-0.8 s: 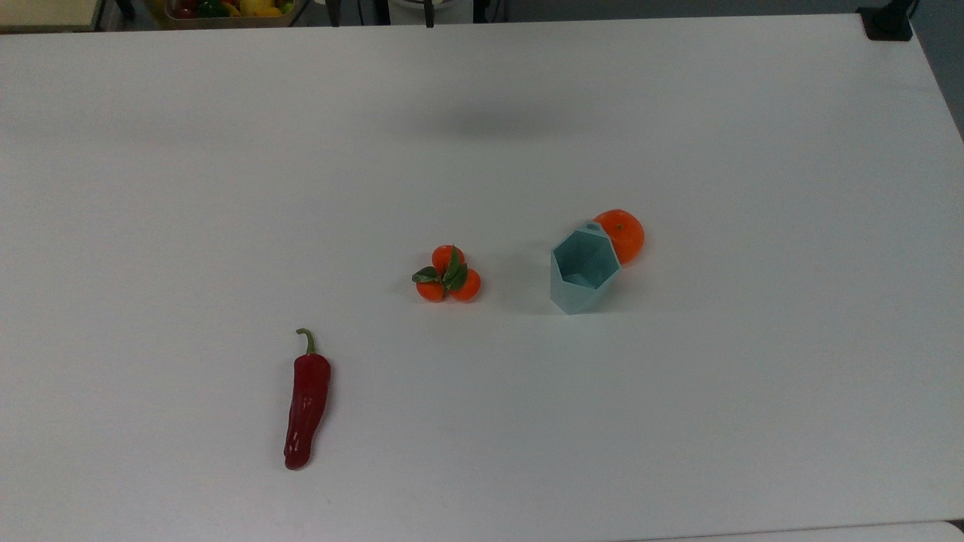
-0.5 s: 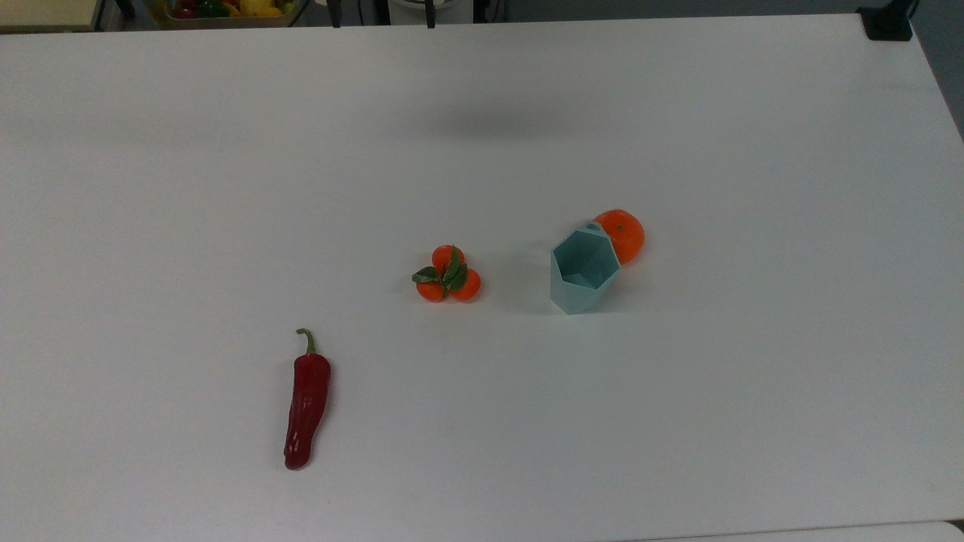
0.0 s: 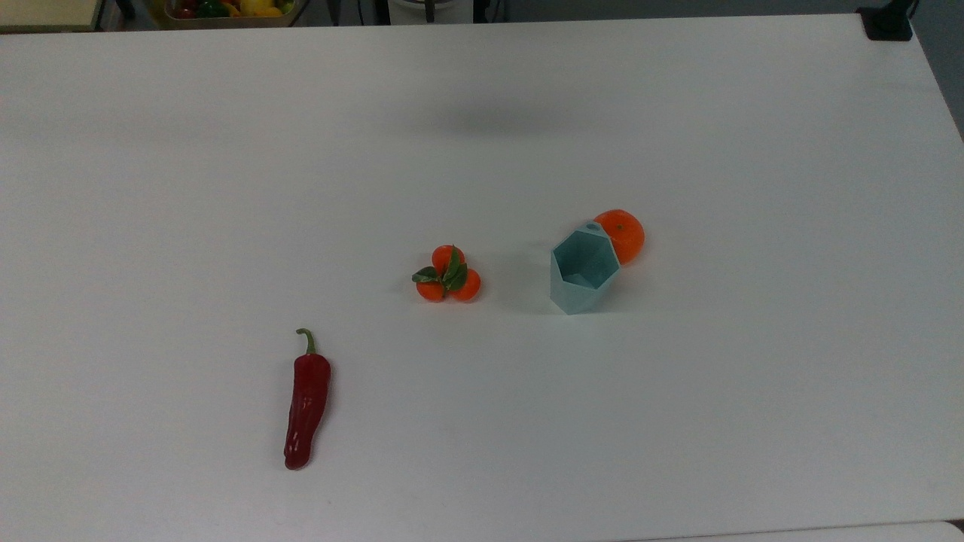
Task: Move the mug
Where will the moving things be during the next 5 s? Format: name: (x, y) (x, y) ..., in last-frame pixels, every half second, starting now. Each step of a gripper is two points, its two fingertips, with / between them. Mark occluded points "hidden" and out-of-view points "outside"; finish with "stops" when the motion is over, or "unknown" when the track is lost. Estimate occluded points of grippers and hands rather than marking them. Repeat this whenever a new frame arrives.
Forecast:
teal hexagonal mug: (583, 269) (583, 269) (583, 269) (583, 269) (583, 269) (583, 269) (583, 269) (575, 265) (570, 263) (555, 249) (514, 197)
black two-finger gripper: (334, 23)/(429, 23) (340, 23)/(434, 23) (380, 26)/(472, 29) (493, 59)/(581, 71) (556, 142)/(636, 163) (557, 200)/(631, 222) (560, 230)/(618, 247) (571, 236)/(600, 245) (574, 236)/(593, 242) (558, 219)/(577, 225) (515, 163)/(536, 168)

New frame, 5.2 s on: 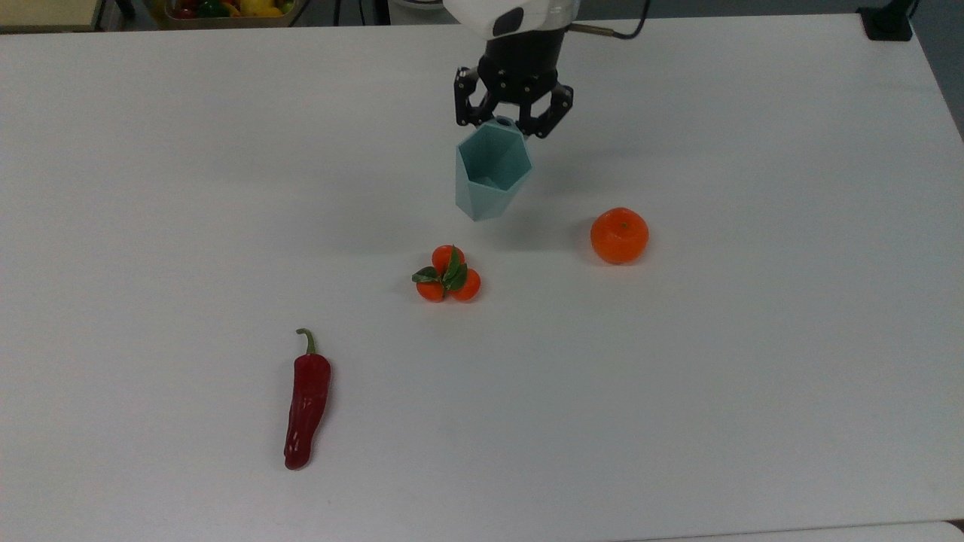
teal hexagonal mug: (493, 169) (412, 101) (365, 108) (345, 127) (334, 127) stops
black two-finger gripper: (493, 132)/(514, 137) (403, 62)/(425, 62) (355, 73)/(376, 72) (337, 91)/(357, 89) (320, 97)/(349, 96) (308, 101)/(358, 100) (297, 106)/(365, 106) (292, 92)/(361, 93) (289, 18)/(372, 18) outside (306, 23)/(399, 23)

